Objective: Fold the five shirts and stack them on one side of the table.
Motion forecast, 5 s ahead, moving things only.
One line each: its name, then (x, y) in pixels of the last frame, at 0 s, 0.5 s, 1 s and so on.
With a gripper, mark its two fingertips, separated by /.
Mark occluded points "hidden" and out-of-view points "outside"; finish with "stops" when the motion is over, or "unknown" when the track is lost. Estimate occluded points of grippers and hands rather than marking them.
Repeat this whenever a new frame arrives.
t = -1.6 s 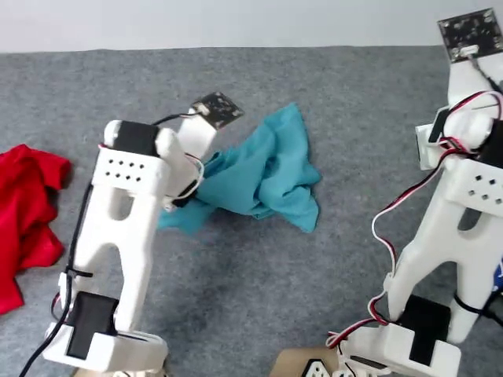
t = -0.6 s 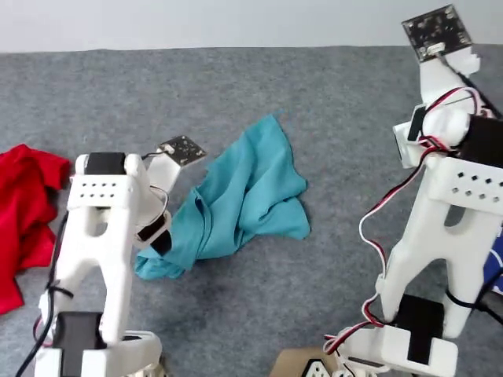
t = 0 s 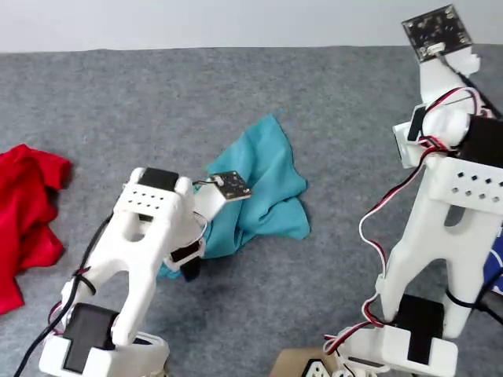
teal shirt: (233, 200) (233, 199) (232, 198) (231, 198) (220, 200) stops
left gripper: (191, 281)/(181, 271) (183, 266)/(175, 259) (176, 251)/(169, 246) (168, 236)/(163, 234) (141, 218)/(137, 215) (143, 228)/(127, 221) (123, 215)/(107, 210) (121, 219)/(103, 214) (120, 223)/(99, 218) (120, 220)/(100, 217) (120, 217)/(100, 215)
right gripper: (420, 174)/(436, 169) (420, 174)/(436, 169) (420, 174)/(436, 169) (420, 174)/(436, 169) (401, 173)/(417, 167) (402, 173)/(417, 167) (402, 173)/(417, 167) (395, 177)/(410, 170) (388, 181)/(403, 173) (383, 181)/(398, 173) (377, 181)/(392, 173)

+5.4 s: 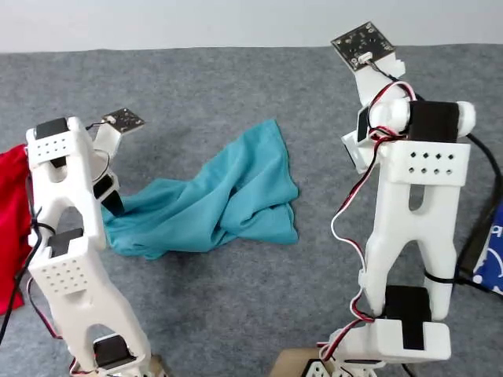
left gripper: (120, 215)/(101, 214) (118, 219)/(110, 218) (108, 202)/(103, 201) (110, 195)/(106, 195) (111, 194)/(106, 194) (111, 193)/(106, 193) (113, 191)/(108, 191) (114, 191)/(109, 191) (123, 188)/(119, 188) (123, 185)/(118, 185) (123, 183)/(118, 183)
right gripper: (374, 181)/(389, 173) (374, 181)/(389, 173) (373, 181)/(388, 173) (346, 168)/(361, 159) (301, 153)/(317, 144) (270, 158)/(285, 149) (270, 148)/(279, 143) (272, 147)/(277, 144) (276, 153)/(281, 150) (275, 151)/(280, 148) (274, 149)/(279, 146)

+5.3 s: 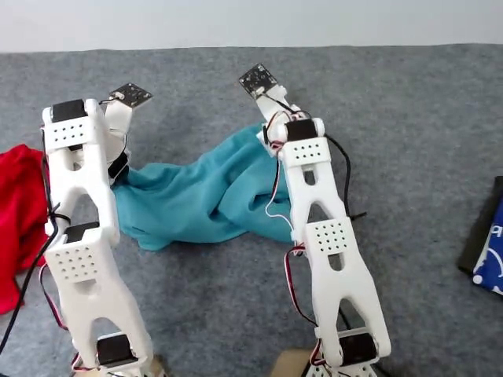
teal shirt: (215, 196) (215, 195) (217, 187) (227, 152) (238, 117) (242, 110) (244, 150) (244, 189) (242, 202) stops
left gripper: (123, 181)/(118, 181) (123, 180)/(118, 180) (119, 166)/(114, 166) (100, 103)/(94, 103) (81, 39)/(73, 39) (52, 14)/(43, 15) (16, 100)/(10, 103) outside outside (143, 112)/(138, 110) (143, 120)/(137, 119)
right gripper: (273, 148)/(278, 145) (274, 145)/(279, 142) (284, 135)/(289, 132) (333, 97)/(339, 94) (381, 58)/(388, 56) (435, 34)/(443, 33) (479, 56)/(488, 56) (489, 97)/(500, 100) (454, 120)/(463, 123) (398, 128)/(405, 128) (370, 134)/(375, 132)

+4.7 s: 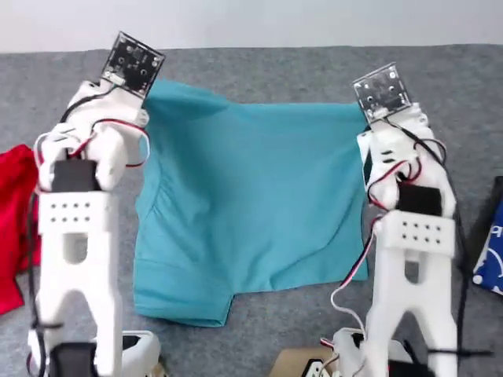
teal shirt: (242, 198) (241, 202) (240, 207) (240, 213) (240, 223) (240, 234) (241, 235) stops
left gripper: (143, 112)/(138, 110) (142, 126)/(137, 125) (142, 141)/(137, 139) (142, 163)/(138, 162) (144, 198)/(140, 196) (147, 252)/(142, 250) (148, 259)/(139, 255) (149, 266)/(137, 261) (148, 253)/(134, 247) (149, 237)/(133, 230) (150, 231)/(134, 225)
right gripper: (376, 132)/(381, 130) (366, 135)/(372, 133) (357, 139)/(362, 137) (351, 145)/(356, 142) (356, 174)/(360, 172) (364, 205)/(369, 203) (367, 211)/(375, 207) (370, 217)/(381, 210) (357, 214)/(369, 207) (337, 221)/(351, 216) (333, 246)/(347, 240)

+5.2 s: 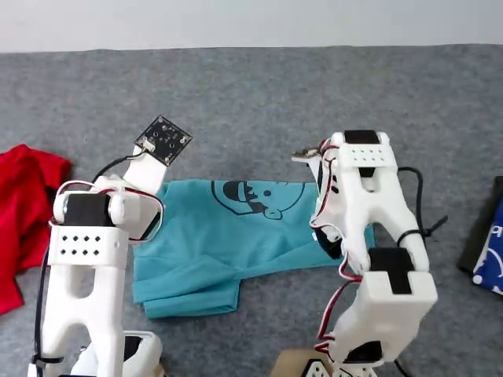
left gripper: (150, 230)/(134, 224) (150, 230)/(134, 224) (150, 230)/(134, 224) (117, 221)/(102, 219) (89, 215)/(73, 217) (76, 222)/(61, 225) (74, 223)/(58, 226) stops
right gripper: (335, 258)/(349, 252) (333, 225)/(347, 221) (336, 259)/(350, 253) (342, 230)/(356, 227) (345, 206)/(360, 206) (334, 209)/(351, 210) (332, 216)/(348, 217) (335, 209)/(349, 210) (340, 202)/(350, 202) (344, 193)/(353, 194) (348, 181)/(359, 182)

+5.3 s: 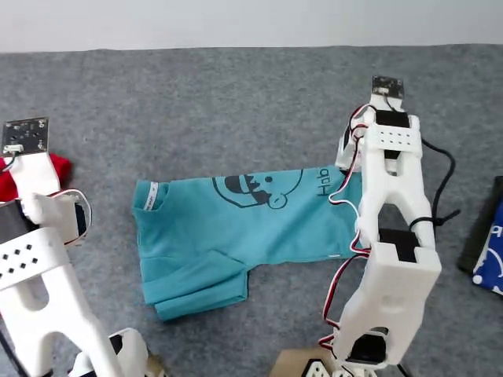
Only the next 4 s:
left gripper: (75, 227)/(60, 230) (75, 227)/(60, 230) (75, 227)/(60, 230) (78, 231)/(62, 234) (79, 234)/(64, 237) (93, 229)/(78, 231) (37, 267)/(26, 273) outside outside
right gripper: (350, 174)/(362, 176) (346, 186)/(362, 188) (324, 190)/(341, 190) (318, 174)/(333, 174) (323, 163)/(338, 162) (330, 181)/(345, 179) (305, 210)/(317, 204) (260, 242)/(271, 233) (218, 260)/(229, 251)

